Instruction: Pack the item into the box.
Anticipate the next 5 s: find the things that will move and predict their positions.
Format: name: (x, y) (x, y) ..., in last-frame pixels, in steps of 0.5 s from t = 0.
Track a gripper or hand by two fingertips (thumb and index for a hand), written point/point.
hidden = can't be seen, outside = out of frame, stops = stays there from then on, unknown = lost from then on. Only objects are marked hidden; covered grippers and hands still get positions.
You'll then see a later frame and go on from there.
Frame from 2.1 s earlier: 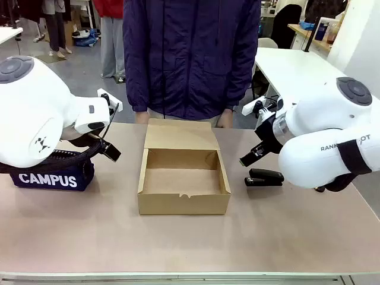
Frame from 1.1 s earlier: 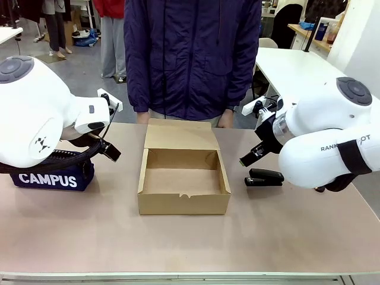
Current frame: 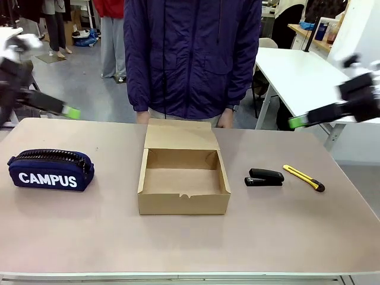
hand on the right: (218, 127)/(223, 135) (217, 127)/(222, 134) (218, 126)/(222, 132) (243, 131)/(257, 143) (267, 137)/(292, 154) stops
robot's left gripper: (69, 117)/(54, 114) outside outside outside stops
robot's right gripper: (310, 124)/(300, 122) outside outside outside outside outside (368, 153)/(360, 154) (336, 154)/(327, 166) (319, 172)/(308, 184) (316, 181)/(305, 193) (316, 174)/(304, 186)

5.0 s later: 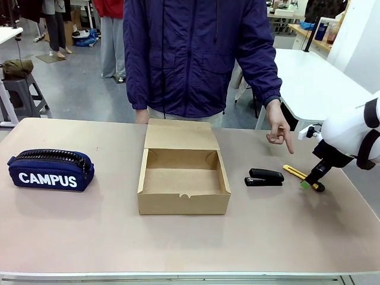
yellow utility knife: (305, 178) (305, 178) (305, 178) (305, 178) (314, 172) (323, 166) (318, 156) (256, 140) (198, 156) (178, 178) (183, 187)
hand on the left: (148, 127)/(144, 134) (148, 127)/(144, 134) (148, 127)/(144, 134) (148, 127)/(144, 134) (151, 127)/(146, 134) (154, 127)/(149, 135) (156, 128)/(152, 135) (156, 128)/(151, 135) (147, 134)/(142, 141) (145, 135)/(141, 142) (152, 133)/(147, 140)
hand on the right: (267, 136)/(292, 153) (267, 136)/(292, 153) (267, 136)/(292, 153) (268, 136)/(293, 153) (259, 125)/(275, 138) (250, 114)/(256, 123) (239, 110)/(240, 115) (224, 126)/(229, 132) (214, 128)/(218, 136) (212, 129)/(217, 137) (222, 130)/(227, 138)
robot's right gripper: (316, 174)/(304, 186) (314, 174)/(302, 185) (310, 179)/(303, 184) (308, 179)/(306, 180) (309, 177)/(306, 180) (317, 177)/(314, 180) (328, 154)/(325, 158) (258, 137)/(257, 143) (200, 154)/(198, 161) (182, 176)/(181, 183) (191, 171)/(190, 187)

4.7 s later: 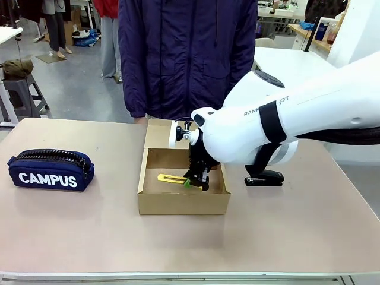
yellow utility knife: (183, 182) (183, 191) stops
hand on the right: (216, 129)/(221, 137) (226, 131)/(230, 138) (225, 130)/(230, 138) (223, 130)/(228, 138) (220, 130)/(225, 137) (218, 129)/(223, 137) (218, 129)/(222, 137) (217, 129)/(221, 137) (216, 129)/(220, 137) (215, 129)/(220, 137) outside
robot's right gripper: (187, 179)/(186, 186) (189, 167)/(188, 186) (188, 158)/(186, 180) (188, 149)/(184, 171) (258, 118)/(251, 124) (354, 121)/(359, 104) outside outside stops

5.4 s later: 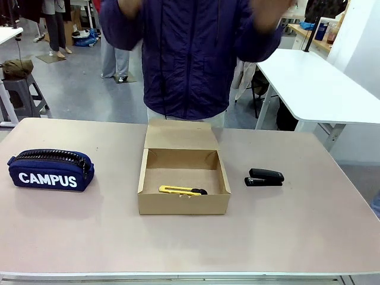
hand on the left: outside (178, 148)/(171, 162) (179, 144)/(172, 157) (179, 138)/(173, 151) (180, 132)/(175, 144) (168, 125)/(163, 136) (156, 128)/(150, 136) (160, 127)/(155, 135) (155, 128)/(151, 135) (146, 129)/(142, 136) (145, 129)/(140, 137)
hand on the right: outside (186, 147)/(197, 163) (186, 142)/(196, 157) (186, 136)/(194, 150) (186, 129)/(193, 144) (204, 124)/(209, 135) (222, 128)/(227, 135) (225, 129)/(230, 136) (223, 129)/(228, 137) (214, 128)/(219, 136) (213, 128)/(218, 135)
robot's left gripper: outside outside outside outside outside/(12, 79) (70, 77)/(81, 94) (134, 105)/(126, 117) (137, 121)/(126, 133) (140, 122)/(128, 133) (144, 135)/(133, 145) (155, 133)/(145, 146)
robot's right gripper: outside outside outside outside (355, 128)/(364, 100) (306, 130)/(308, 104) (279, 141)/(278, 118) (274, 139)/(271, 116) (273, 140)/(270, 118) (243, 136)/(237, 115) (222, 142)/(213, 121)

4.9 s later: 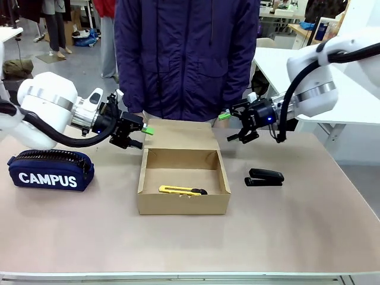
cardboard box with hinged lid: (183, 169) (183, 169) (183, 169) (183, 165) (183, 160) (184, 154) (184, 152) (185, 155) (185, 158) stops
robot's left gripper: (153, 133)/(143, 146) (160, 128)/(152, 142) (162, 129)/(158, 138) (163, 128)/(160, 135) (162, 123)/(159, 129) (159, 109)/(156, 114) (159, 110)/(155, 110) (157, 117)/(153, 112) (154, 124)/(151, 119) (155, 125)/(151, 119) (152, 119)/(149, 113)
robot's right gripper: (226, 140)/(218, 119) (214, 148)/(206, 127) (211, 144)/(206, 128) (210, 142)/(206, 130) (210, 133)/(207, 123) (211, 125)/(209, 116) (214, 117)/(213, 111) (215, 122)/(215, 121) stops

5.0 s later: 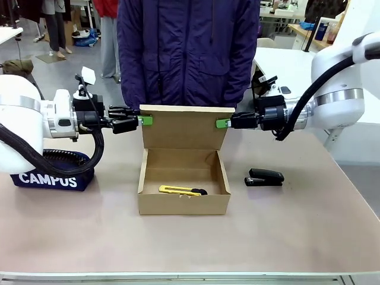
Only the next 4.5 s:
cardboard box with hinged lid: (185, 160) (185, 162) (185, 169) (185, 173) (185, 181) stops
hand on the left: (145, 129)/(141, 136) (145, 129)/(141, 136) (145, 129)/(141, 136) (147, 129)/(142, 136) (147, 129)/(142, 136) (147, 129)/(142, 136) (144, 129)/(139, 137) (140, 130)/(135, 137) (138, 131)/(133, 138) (137, 131)/(132, 139)
robot's left gripper: (152, 119)/(149, 113) (151, 125)/(148, 117) (151, 131)/(147, 117) (137, 147)/(137, 126) (116, 142)/(117, 120) (129, 132)/(128, 108) (162, 166)/(162, 140) (167, 177)/(167, 152) (165, 182)/(163, 158) (167, 181)/(165, 157)
robot's right gripper: (215, 121)/(216, 122) (218, 122)/(219, 126) (221, 126)/(223, 135) (227, 129)/(229, 141) (252, 137)/(259, 149) (238, 130)/(242, 141) (209, 141)/(210, 153) (202, 160)/(203, 173) (202, 159)/(204, 173) (202, 159)/(204, 177)

